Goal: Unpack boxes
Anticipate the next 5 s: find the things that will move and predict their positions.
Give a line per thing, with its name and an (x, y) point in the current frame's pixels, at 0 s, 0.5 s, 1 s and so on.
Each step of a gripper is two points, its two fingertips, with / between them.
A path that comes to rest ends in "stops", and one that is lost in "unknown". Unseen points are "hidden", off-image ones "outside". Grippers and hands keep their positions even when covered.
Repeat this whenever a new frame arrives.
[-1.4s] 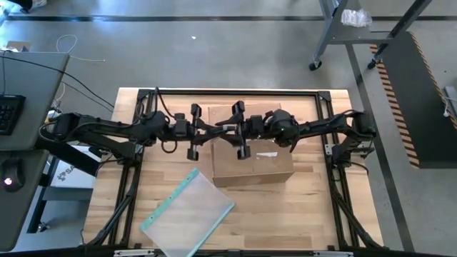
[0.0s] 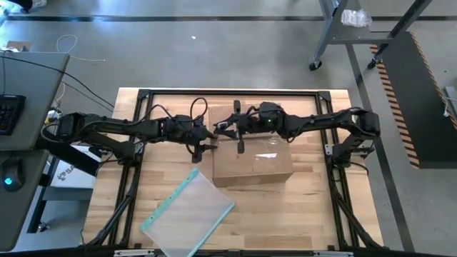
silver and black box cutter: (221, 134) (226, 135) (232, 135) (238, 136) (259, 133) (281, 130) (300, 117) (267, 126) (227, 132) (221, 134) (220, 135)
robot's right gripper: (213, 131)/(213, 127) (216, 133)/(216, 130) (219, 136)/(219, 132) (238, 134)/(237, 130) (256, 132)/(256, 128) (278, 127)/(279, 124) (297, 114)/(298, 111) (269, 124)/(269, 120) (231, 131)/(231, 127) (219, 135)/(218, 131) (219, 136)/(219, 132)

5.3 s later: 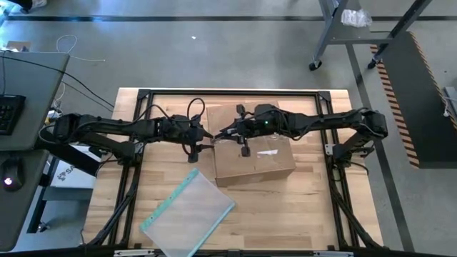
silver and black box cutter: (221, 136) (227, 136) (225, 134) (223, 137) (245, 136) (286, 133) (263, 133) (240, 130) (224, 132) (219, 132) (217, 121)
robot's left gripper: (214, 139)/(213, 146) (212, 140)/(212, 148) (212, 141)/(211, 148) (211, 141)/(211, 149) (211, 141)/(211, 148) (211, 140)/(211, 148) (214, 134)/(214, 142) (220, 130)/(220, 140) (221, 126)/(224, 140) (216, 127)/(217, 134) (214, 118)/(214, 120)
robot's right gripper: (221, 137)/(220, 134) (226, 136)/(226, 132) (223, 135)/(223, 131) (220, 138)/(219, 134) (243, 137)/(242, 133) (283, 134)/(283, 130) (279, 124)/(280, 120) (259, 131)/(259, 125) (233, 133)/(232, 128) (228, 134)/(227, 129) (224, 136)/(225, 126)

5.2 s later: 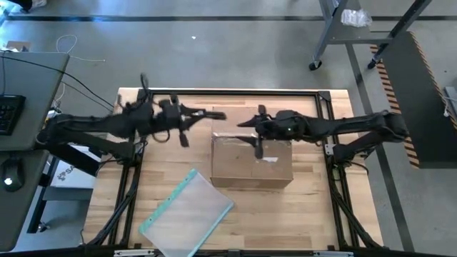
brown cardboard box: (252, 147) (252, 147) (252, 147) (252, 147) (251, 146) (251, 142) (252, 136) (254, 138) (256, 141) (256, 141) (274, 147)
silver and black box cutter: (211, 115) (186, 135) (172, 144) stops
robot's left gripper: (206, 111)/(207, 113) (189, 126)/(189, 127) (181, 141)/(182, 143) (178, 122)/(180, 125) (204, 115)/(205, 120) (227, 154)/(226, 159) (224, 163)/(223, 168) (221, 159)/(220, 165) (231, 148)/(230, 155) (209, 176)/(207, 183) (217, 130)/(219, 136)
robot's right gripper: (236, 137)/(237, 127) (239, 136)/(240, 126) (240, 137)/(241, 128) (243, 140)/(244, 130) (252, 138)/(251, 129) (250, 112)/(253, 105) (257, 81)/(261, 75) (266, 85)/(270, 81) (267, 79)/(271, 73) (264, 138)/(266, 132) (248, 147)/(249, 140)

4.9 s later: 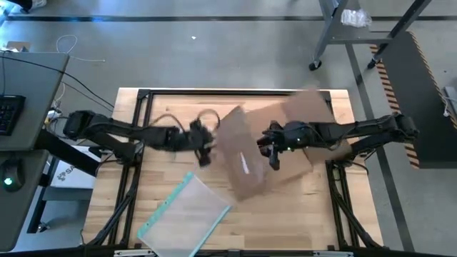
brown cardboard box: (275, 146) (273, 149) (270, 150) (270, 150) (270, 151) (260, 146) (261, 137) (260, 136) (260, 135) (265, 129) (267, 134)
robot's left gripper: (216, 139)/(218, 145) (219, 104)/(221, 110) (221, 123)/(222, 129) (226, 132)/(228, 137) (221, 129)/(224, 133) (218, 138)/(221, 142) (206, 123)/(209, 128) (218, 131)/(218, 136) (230, 155)/(231, 160) (229, 152)/(229, 157) (229, 144)/(231, 149)
robot's right gripper: (252, 150)/(252, 144) (231, 125)/(233, 119) (222, 125)/(224, 119) (272, 147)/(274, 140) (309, 169)/(314, 166) (296, 159)/(301, 156) (291, 139)/(296, 135) (268, 131)/(268, 125) (263, 102)/(266, 96) (270, 80)/(274, 76) (271, 75)/(275, 70)

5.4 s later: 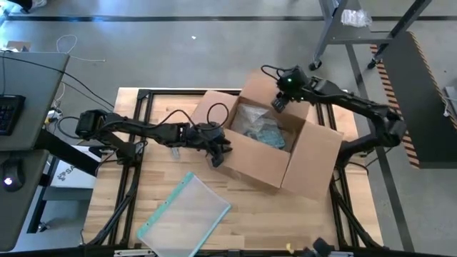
brown cardboard box: (267, 136) (267, 136) (265, 135) (266, 132) (260, 119) (260, 116) (261, 116) (261, 115) (264, 113) (267, 110) (270, 109)
robot's left gripper: (229, 146)/(231, 151) (240, 140)/(242, 146) (222, 121)/(224, 126) (214, 128)/(217, 133) (217, 138)/(219, 143) (211, 127)/(214, 132) (213, 168)/(211, 175) (232, 167)/(231, 171) (229, 137)/(230, 139) (221, 131)/(221, 132) (223, 134)/(223, 135)
robot's right gripper: (277, 95)/(281, 91) (256, 75)/(260, 70) (269, 139)/(269, 132) (307, 183)/(309, 177) (299, 144)/(303, 140) (281, 130)/(285, 125) (272, 113)/(274, 109) (264, 123)/(265, 119) (266, 134)/(266, 129) (266, 167)/(266, 161) (272, 160)/(273, 153)

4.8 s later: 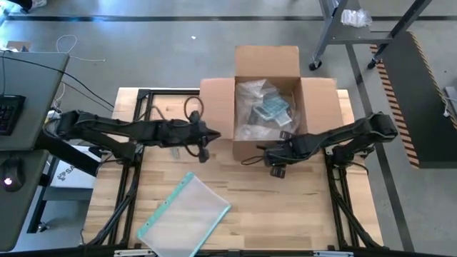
translucent zip pouch with teal edges: (184, 219) (184, 219) (184, 219) (184, 219) (186, 216) (194, 197) (202, 183) (203, 180) (204, 176) (206, 175) (208, 175)
robot's left gripper: (221, 133)/(221, 134) (230, 134)/(230, 135) (210, 141)/(210, 141) (173, 199)/(173, 199) (170, 247)/(169, 248) (188, 213)/(188, 213) (190, 226)/(187, 233) (191, 220)/(187, 227) (200, 210)/(200, 211) (213, 200)/(213, 201) (217, 201)/(217, 201)
robot's right gripper: (273, 157)/(275, 151) (261, 163)/(261, 156) (249, 154)/(250, 148) (232, 168)/(232, 161) (234, 185)/(233, 178) (239, 198)/(238, 191) (238, 196)/(238, 189) (237, 195)/(237, 188) (236, 201)/(236, 194) (228, 207)/(227, 197) (218, 204)/(218, 196)

